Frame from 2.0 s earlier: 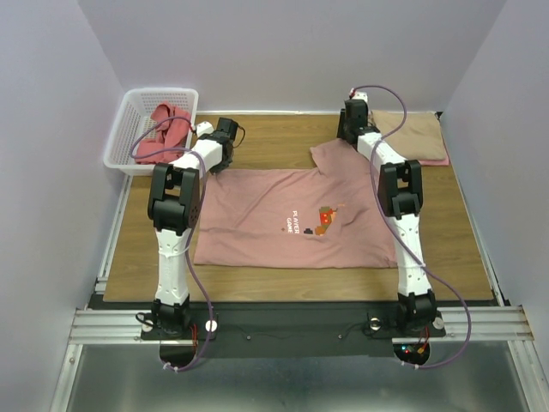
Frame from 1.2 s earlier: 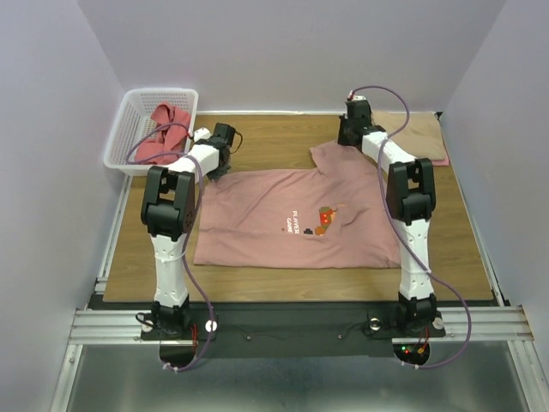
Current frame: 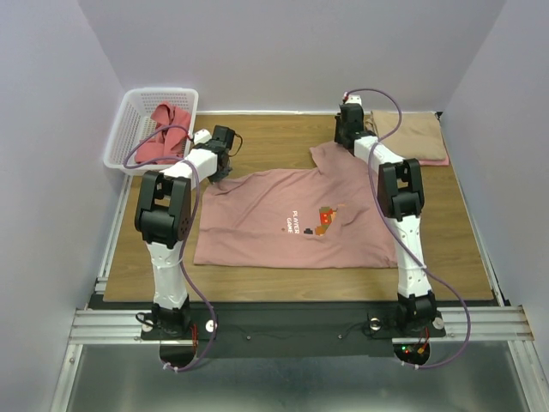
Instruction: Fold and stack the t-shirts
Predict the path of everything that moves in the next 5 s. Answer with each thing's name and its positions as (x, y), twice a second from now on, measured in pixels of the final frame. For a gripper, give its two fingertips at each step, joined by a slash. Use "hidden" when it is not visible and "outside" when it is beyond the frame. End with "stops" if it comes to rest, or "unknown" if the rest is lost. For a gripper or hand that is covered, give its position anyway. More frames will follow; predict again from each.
pink printed t-shirt: (305, 215) (305, 215) (306, 216) (305, 227) (302, 231) stops
robot's left gripper: (217, 179)/(217, 179) (218, 179)/(218, 179) (219, 184)/(219, 184) (212, 207)/(212, 207) (210, 186)/(210, 186) (207, 191)/(207, 191) (206, 214)/(206, 214) (188, 232)/(211, 216) (222, 205)/(245, 192) (228, 212)/(251, 200) (228, 213)/(250, 200)
robot's right gripper: (340, 135)/(343, 135) (345, 139)/(345, 139) (362, 146)/(362, 146) (378, 172)/(378, 172) (387, 188)/(387, 188) (390, 191)/(390, 191) (394, 215)/(394, 215) (382, 222)/(404, 240) (347, 214)/(370, 225) (333, 214)/(354, 222) (323, 237)/(341, 242)

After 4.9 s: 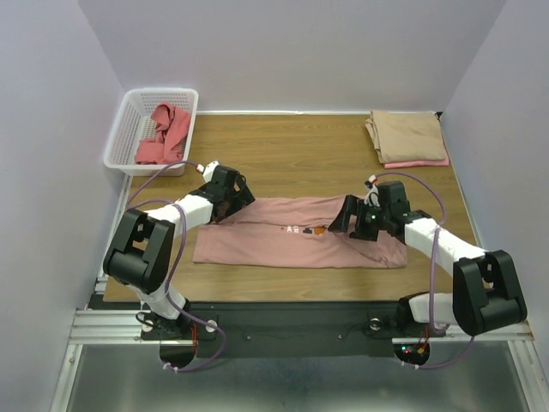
pink printed t-shirt: (302, 233) (302, 233) (302, 233) (302, 233) (302, 233) (302, 233) (301, 233) (300, 233) (297, 232) (288, 215) (290, 206)
robot's left gripper: (228, 213)/(250, 200) (228, 213)/(249, 199) (227, 213)/(249, 200) (227, 213)/(249, 200) (227, 214)/(249, 200) (227, 214)/(249, 200) (227, 214)/(249, 201) (223, 216)/(246, 204) (220, 221)/(242, 209) (232, 237)/(253, 222) (282, 276)/(303, 259)
robot's right gripper: (327, 229)/(346, 235) (326, 230)/(347, 232) (327, 216)/(352, 219) (325, 228)/(349, 231) (318, 247)/(339, 249) (317, 251)/(337, 252) (324, 234)/(351, 237) (324, 252)/(348, 255) (333, 232)/(360, 239) (299, 174)/(323, 172) (273, 148)/(294, 142)

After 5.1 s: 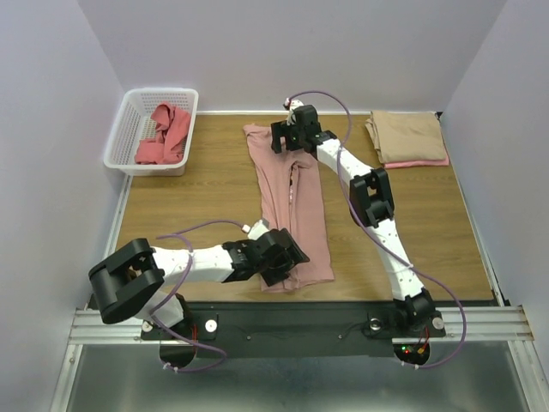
pink printed t-shirt: (292, 205) (293, 202) (293, 202) (293, 202) (293, 202) (293, 202) (292, 195) (289, 180) (290, 171) stops
robot's left gripper: (287, 276)/(308, 260) (274, 267)/(299, 253) (243, 293)/(267, 282) (262, 290)/(271, 286) (264, 288)/(267, 286) (265, 283)/(265, 283) (267, 274)/(267, 274) (263, 218)/(263, 218) (261, 175)/(261, 175) (259, 168)/(259, 168) (257, 164)/(259, 164)
robot's right gripper: (272, 147)/(292, 142) (281, 149)/(302, 144) (325, 202)/(350, 207) (327, 247)/(350, 254) (325, 276)/(348, 279) (322, 279)/(335, 282) (324, 273)/(324, 273) (314, 218)/(314, 218) (321, 181)/(321, 181) (318, 173)/(318, 173) (311, 166)/(324, 169)

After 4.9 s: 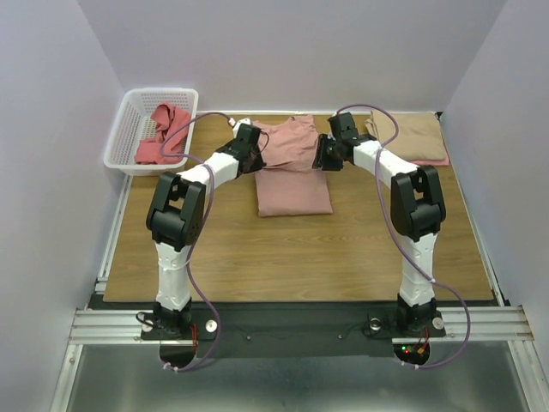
pink printed t-shirt: (289, 167) (289, 168) (288, 168) (287, 169) (287, 169) (287, 170) (285, 179) (290, 201) (295, 198) (295, 195) (290, 191)
robot's left gripper: (258, 166)/(258, 166) (248, 169)/(272, 162) (271, 212)/(293, 206) (263, 217)/(285, 210) (246, 221)/(267, 214) (259, 214)/(259, 214) (260, 228)/(260, 228) (267, 239)/(267, 239) (262, 205)/(262, 205) (254, 185)/(254, 185) (248, 176)/(248, 176)
robot's right gripper: (313, 166)/(322, 168) (307, 173)/(329, 178) (303, 207)/(321, 215) (306, 212)/(324, 220) (314, 209)/(335, 217) (317, 212)/(326, 216) (329, 224)/(329, 224) (347, 213)/(347, 213) (344, 174)/(344, 174) (329, 153)/(329, 153) (318, 150)/(318, 150)

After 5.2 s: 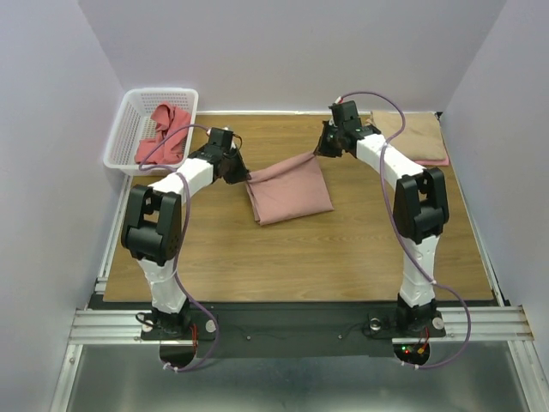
pink printed t-shirt: (289, 190) (288, 191) (289, 190) (289, 190) (289, 190) (289, 190) (289, 190) (294, 186) (315, 171) (345, 154) (372, 137)
robot's left gripper: (249, 177)/(250, 177) (239, 171)/(262, 162) (253, 185)/(274, 177) (246, 184)/(268, 176) (243, 204)/(265, 194) (251, 203)/(272, 194) (251, 202)/(273, 192) (251, 201)/(273, 192) (244, 201)/(267, 191) (216, 214)/(240, 202) (205, 210)/(230, 197)
robot's right gripper: (317, 152)/(317, 152) (305, 156)/(327, 163) (299, 188)/(317, 195) (304, 189)/(323, 195) (330, 205)/(352, 207) (324, 196)/(348, 200) (310, 187)/(330, 189) (309, 193)/(311, 193) (328, 173)/(328, 173) (370, 130)/(371, 130) (398, 118)/(398, 118)

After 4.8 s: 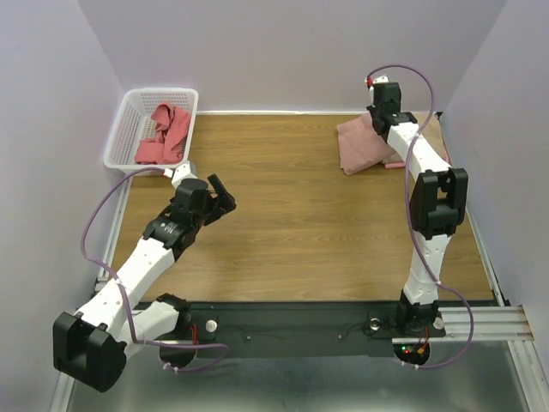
pink printed t-shirt: (370, 142) (377, 129) (380, 120) (386, 116) (395, 119) (397, 125) (405, 130) stops
robot's left gripper: (208, 211)/(232, 198) (202, 211)/(227, 198) (201, 211)/(226, 197) (200, 211)/(226, 198) (200, 213)/(225, 200) (200, 215)/(225, 201) (199, 216)/(224, 202) (199, 215)/(224, 201) (195, 223)/(219, 207) (192, 227)/(212, 210) unknown
robot's right gripper: (392, 124)/(393, 124) (398, 106)/(398, 106) (401, 95)/(402, 95) (408, 96)/(409, 96) (425, 103)/(426, 103) (430, 113)/(431, 113) (435, 126)/(436, 126) (429, 122)/(457, 123) (386, 148)/(415, 158) (374, 212)/(399, 223) unknown

